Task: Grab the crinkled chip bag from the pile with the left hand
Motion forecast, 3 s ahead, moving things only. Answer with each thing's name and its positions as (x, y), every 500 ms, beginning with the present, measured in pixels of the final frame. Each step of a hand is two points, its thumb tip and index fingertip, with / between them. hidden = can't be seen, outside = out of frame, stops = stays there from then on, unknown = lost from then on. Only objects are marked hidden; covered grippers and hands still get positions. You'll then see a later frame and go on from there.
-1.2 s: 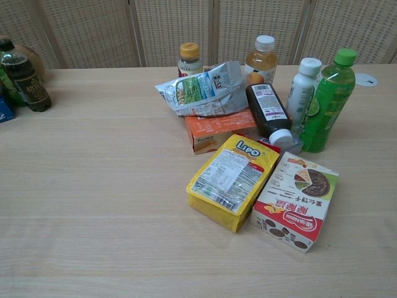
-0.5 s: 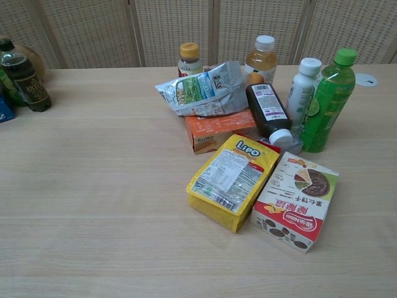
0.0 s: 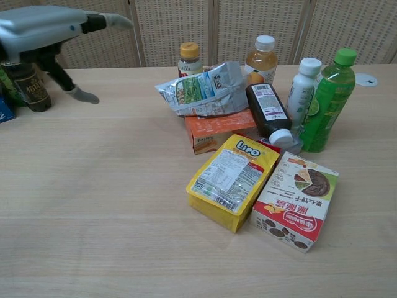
crinkled chip bag: (205, 91) (205, 91) (207, 91) (196, 96) (185, 98) (170, 61) (146, 12)
Costa coffee bottle with orange cap: (191, 78) (191, 78) (202, 77) (197, 77) (187, 79) (189, 81) (189, 81)
left robot hand: (97, 101)/(132, 26) (152, 105)/(182, 43) (183, 114)/(211, 59) (185, 119)/(209, 73) (185, 114)/(203, 77) (182, 68)/(198, 42) (164, 14)/(180, 0)

